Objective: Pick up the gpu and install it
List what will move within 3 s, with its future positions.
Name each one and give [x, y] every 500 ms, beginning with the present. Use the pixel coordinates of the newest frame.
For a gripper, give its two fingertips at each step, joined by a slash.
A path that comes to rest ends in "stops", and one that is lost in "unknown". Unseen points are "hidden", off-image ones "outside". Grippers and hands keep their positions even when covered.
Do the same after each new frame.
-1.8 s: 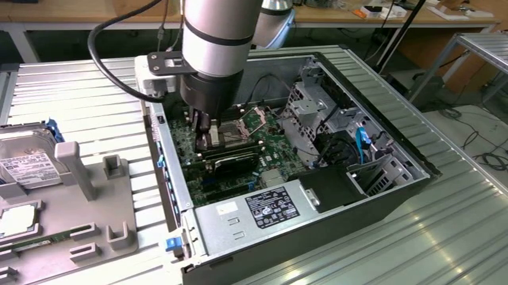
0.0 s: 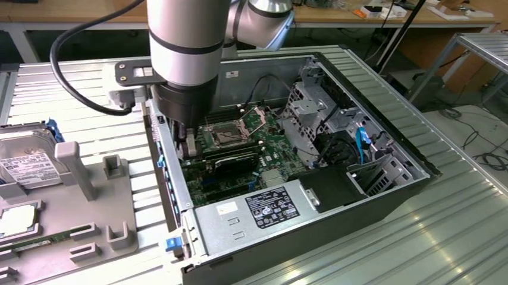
gripper: [182, 156]/[182, 156] [183, 157]/[183, 157] [183, 158]/[183, 158] [183, 158]/[183, 158] [183, 156]/[183, 156] [190, 154]/[190, 154] [199, 151]/[199, 152]

